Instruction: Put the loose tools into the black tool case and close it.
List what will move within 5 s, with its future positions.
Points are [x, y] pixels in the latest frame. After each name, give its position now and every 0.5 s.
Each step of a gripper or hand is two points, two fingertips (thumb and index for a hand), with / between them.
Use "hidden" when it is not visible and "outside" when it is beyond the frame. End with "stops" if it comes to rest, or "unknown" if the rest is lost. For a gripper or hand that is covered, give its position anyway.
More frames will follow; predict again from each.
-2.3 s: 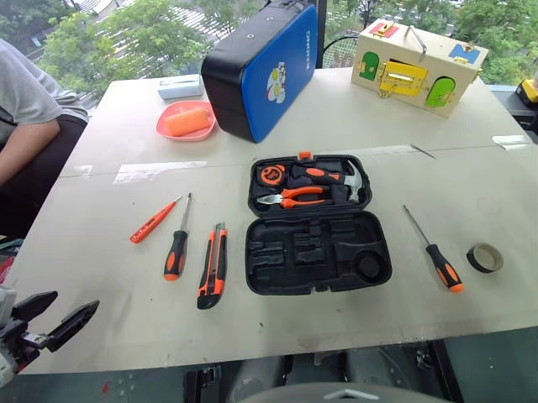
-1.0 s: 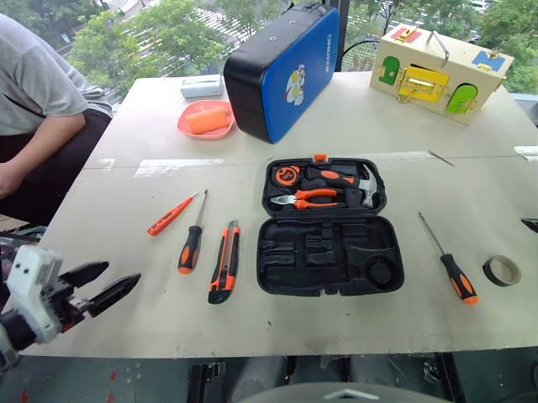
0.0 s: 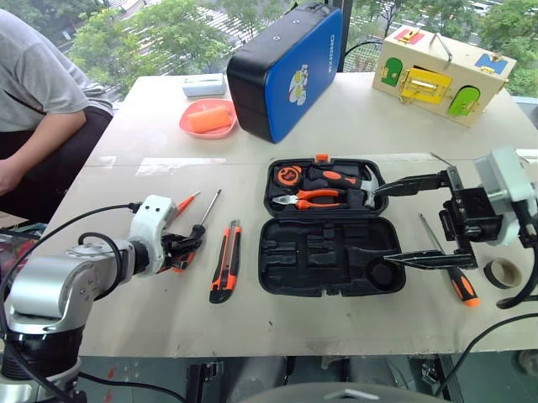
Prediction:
black and orange screwdriver: [192, 240] [247, 233] [295, 227] [310, 224] stops
black and orange screwdriver: [456, 272] [456, 272] [458, 271] [459, 270] [458, 269] [457, 268] [457, 268] [459, 270] [458, 269] [457, 268] [438, 262]
left gripper: [189, 238]/[203, 243] [243, 230]/[247, 238] [290, 223]/[288, 233] [306, 220]/[304, 230] [308, 220]/[305, 231] [307, 209]/[305, 222] [311, 209]/[309, 217] [315, 199]/[312, 204] [307, 198]/[304, 228] [305, 207]/[301, 253] [300, 210]/[298, 256]
right gripper: [374, 192]/[383, 258] [382, 205]/[390, 267] [391, 214]/[396, 273] [395, 214]/[396, 270] [394, 212]/[393, 267] [393, 209]/[392, 265] [394, 207]/[391, 261] [424, 209]/[408, 252] [480, 244]/[447, 270] [482, 265]/[447, 280] [447, 258]/[428, 267]
hand on the right: [0, 166]/[0, 187] [0, 164]/[0, 184] [0, 160]/[0, 178] [0, 156]/[0, 174] [0, 158]/[0, 176] [0, 158]/[0, 176] [0, 158]/[0, 176] [0, 156]/[0, 175] [0, 157]/[0, 175] [0, 138]/[0, 155] [0, 112]/[0, 129]

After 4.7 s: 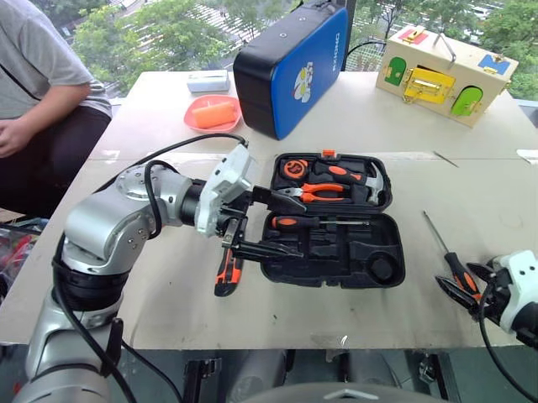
black and orange screwdriver: [308, 222] [306, 223] [304, 224] [302, 224] [302, 224] [302, 224] [301, 223] [299, 224] [296, 225] [305, 222] [303, 223]
black and orange screwdriver: [457, 268] [420, 257] [376, 243] [341, 233] [343, 235] [343, 235] [344, 234] [343, 235] [343, 235] [351, 238] [351, 237]
orange and black utility knife: [230, 257] [228, 259] [226, 261] [224, 262] [224, 263] [224, 262] [225, 260] [222, 262] [219, 264] [228, 258] [226, 259]
black tool case: [332, 222] [330, 222] [328, 222] [326, 222] [325, 222] [325, 221] [326, 221] [323, 221] [320, 222] [330, 222] [328, 222]
smartphone: hidden hidden hidden hidden hidden [14, 119] [34, 138] [30, 140] [26, 141] [47, 133] [39, 133]
left gripper: [307, 209]/[303, 255] [295, 211]/[293, 257] [281, 214]/[281, 258] [270, 216]/[272, 259] [268, 214]/[271, 257] [269, 214]/[272, 257] [263, 218]/[268, 259] [249, 216]/[257, 255] [235, 214]/[245, 250] [96, 299]/[135, 312] [114, 220]/[145, 237]
right gripper: [467, 264]/[435, 276] [428, 252]/[414, 262] [383, 237]/[377, 251] [346, 225]/[348, 241] [324, 217]/[324, 240] [320, 227]/[321, 235] [321, 223]/[322, 231] [324, 210]/[324, 218] [327, 197]/[326, 205] [320, 177]/[332, 234] [328, 181]/[339, 242]
hand on the right: [0, 125]/[0, 141] [0, 109]/[0, 125] [0, 100]/[0, 117] [0, 94]/[0, 113] [3, 94]/[1, 113] [21, 109]/[7, 132] [38, 135]/[25, 155] [34, 138]/[22, 159] [29, 140]/[19, 162] [51, 133]/[37, 151] [42, 135]/[25, 152]

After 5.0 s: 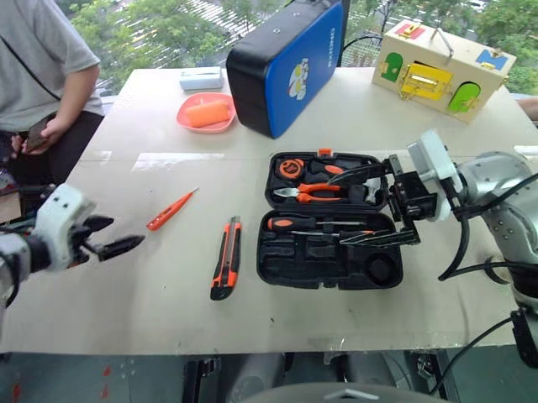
black and orange screwdriver: [303, 223] [292, 224] [298, 222] stops
black and orange screwdriver: [351, 237] [337, 233] [345, 234] stops
orange tester pen: [170, 211] [155, 219] [186, 212] [273, 228] [288, 243] [291, 243] stops
orange and black utility knife: [226, 259] [215, 265] [221, 261] stops
black tape roll: [501, 269] [487, 256] [495, 262] [493, 260] hidden hidden hidden hidden hidden hidden hidden
black tool case: [328, 222] [316, 220] [323, 220] stops
smartphone: [39, 133] [12, 144] [7, 165] [7, 166] [11, 165] hidden hidden [29, 111] [43, 103] stops
left gripper: [114, 220]/[145, 237] [152, 207]/[166, 217] [194, 201]/[200, 209] [278, 222]/[277, 233] [292, 232]/[291, 245] [290, 218]/[290, 238] [285, 213]/[288, 228] [293, 233]/[294, 237] [293, 236]/[293, 240] stops
right gripper: [328, 181]/[339, 242] [333, 181]/[340, 243] [355, 203]/[361, 259] [362, 225]/[366, 281] [361, 219]/[360, 275] [360, 215]/[358, 271] [361, 212]/[357, 266] [362, 210]/[358, 262] stops
hand on the right: [42, 135]/[25, 152] [11, 149]/[0, 165] [2, 166]/[0, 182] [7, 165]/[0, 183] [12, 159]/[1, 179] [5, 147]/[0, 165] [0, 135]/[0, 156] [21, 119]/[22, 125] [37, 115]/[40, 119] stops

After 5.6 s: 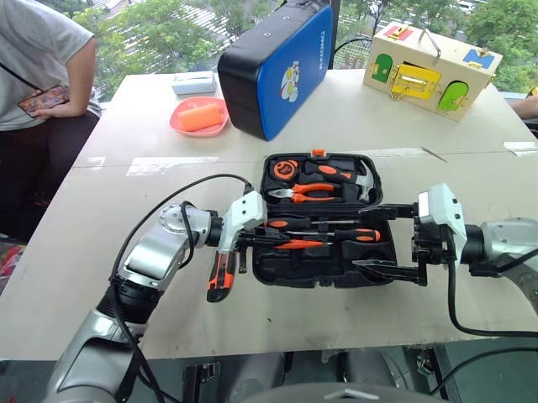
black and orange screwdriver: [300, 222] [299, 224] [297, 224] [302, 223] [311, 222] [304, 223] [308, 222] [304, 223] stops
orange and black utility knife: [222, 261] [221, 262] [220, 263] [225, 260] [235, 254] [226, 258] [224, 254] [246, 258] [281, 262] [310, 265] [311, 265]
black tape roll: hidden hidden hidden hidden [506, 272] [500, 269] [504, 270] [500, 267] [498, 264] stops
black tool case: [323, 221] [322, 221] [320, 221] [325, 221] [335, 221] [328, 222] [332, 222] [328, 221] stops
smartphone: [44, 101] [31, 138] [17, 152] [28, 141] [53, 127] [40, 134] [50, 133] [40, 135] [34, 135] stops
left gripper: [290, 238]/[290, 242] [287, 239]/[287, 244] [279, 240]/[279, 244] [226, 261]/[242, 266] [145, 296]/[187, 305] [204, 258]/[233, 265] [220, 249]/[237, 252] [243, 252]/[254, 260] [280, 255]/[282, 268] [309, 257]/[305, 277] [312, 251]/[303, 290]
right gripper: [357, 212]/[352, 262] [357, 211]/[352, 261] [354, 208]/[348, 256] [343, 202]/[345, 254] [327, 196]/[344, 255] [331, 206]/[343, 267] [335, 204]/[342, 264] [349, 215]/[352, 275] [367, 230]/[365, 289] [380, 240]/[374, 298] [378, 233]/[372, 290]
hand on the right: [35, 113]/[39, 118] [32, 136]/[34, 149] [19, 141]/[18, 164] [31, 130]/[21, 153] [58, 118]/[45, 134] [45, 129]/[30, 141] [55, 128]/[39, 139] [45, 130]/[30, 142] [39, 130]/[24, 143] [35, 130]/[19, 144] [35, 130]/[19, 144]

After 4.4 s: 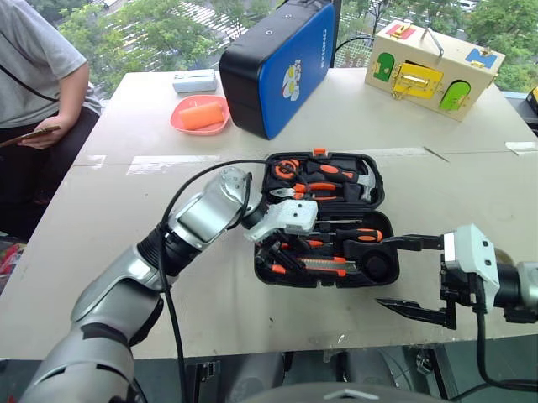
black tape roll: [497, 262] [497, 262] [497, 262] [497, 262] hidden [501, 268] [496, 264] [498, 265] [477, 263] [420, 258] [376, 258]
smartphone: [29, 136] [30, 136] [30, 139] [29, 139] [38, 139] [41, 134] [22, 139] [27, 136] [39, 132] [37, 132] [33, 131]
left gripper: [308, 258]/[305, 274] [311, 252]/[304, 288] [310, 243]/[305, 270] [303, 257]/[300, 266] [305, 264]/[302, 269] [309, 224]/[307, 236] [311, 195]/[308, 240] [318, 200]/[315, 249] [317, 208]/[314, 259] [308, 222]/[302, 274] [299, 233]/[292, 285]
right gripper: [381, 241]/[375, 300] [379, 234]/[372, 292] [376, 231]/[370, 286] [376, 230]/[369, 285] [375, 231]/[369, 285] [433, 232]/[414, 275] outside [501, 264]/[483, 281] [474, 262]/[458, 278] [416, 261]/[406, 274] [372, 264]/[368, 275]
hand on the right: [35, 130]/[19, 144] [35, 130]/[19, 144] [33, 133]/[20, 148] [33, 134]/[20, 149] [41, 133]/[29, 148] [44, 129]/[33, 143] [23, 133]/[8, 146] [29, 130]/[17, 143] [41, 127]/[31, 141] [39, 124]/[29, 140] [34, 121]/[25, 139]

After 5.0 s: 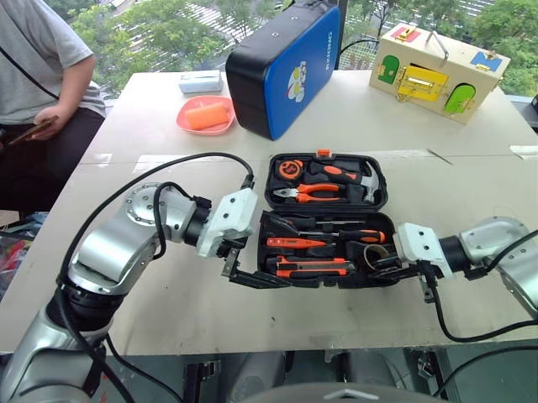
black and orange screwdriver: [304, 222] [304, 222] [303, 222] [304, 222] [303, 222] [303, 222] [301, 225] [298, 228] [298, 231] [299, 238] [300, 243]
black and orange screwdriver: [351, 236] [351, 236] [350, 236] [351, 236] [350, 235] [350, 235] [348, 237] [346, 240] [345, 244] [348, 248] [351, 252]
orange tester pen: [298, 243] [298, 243] [297, 243] [298, 243] [297, 243] [298, 242] [293, 244] [290, 247] [291, 252] [293, 259] [295, 264]
orange and black utility knife: [311, 267] [311, 267] [311, 267] [311, 267] [311, 267] [311, 266] [308, 269] [305, 270] [305, 277] [308, 284] [312, 290]
black tape roll: [376, 258] [382, 264] [383, 265] [382, 265] [379, 266] [380, 265] [380, 267] [381, 269] [376, 276] [382, 280] [388, 283]
black tool case: [329, 221] [329, 221] [328, 221] [329, 221] [328, 221] [328, 220] [326, 222] [324, 227] [323, 229] [325, 234] [328, 239]
smartphone: [33, 131] [21, 128] [24, 133] [29, 130] [31, 129] [35, 129] [27, 132] stops
left gripper: [299, 233]/[292, 285] [301, 228]/[295, 281] [303, 222]/[297, 271] [303, 219]/[300, 268] [299, 218]/[298, 267] [241, 232]/[241, 235] [256, 233]/[256, 239] [255, 271]/[254, 280] [246, 247]/[246, 251] [254, 248]/[254, 253] [256, 263]/[256, 270]
right gripper: [372, 264]/[368, 275] [379, 269]/[374, 280] [382, 271]/[377, 284] [382, 270]/[378, 284] [376, 251]/[387, 296] [406, 227]/[405, 233] [392, 231]/[393, 239] [400, 260]/[402, 270] [392, 237]/[394, 244] [394, 243]/[396, 252] [400, 254]/[403, 264]
hand on the right: [34, 121]/[25, 139] [25, 118]/[18, 136] [28, 123]/[20, 140] [32, 118]/[17, 141] [30, 117]/[19, 143] [35, 117]/[22, 140] [27, 118]/[13, 143] stops

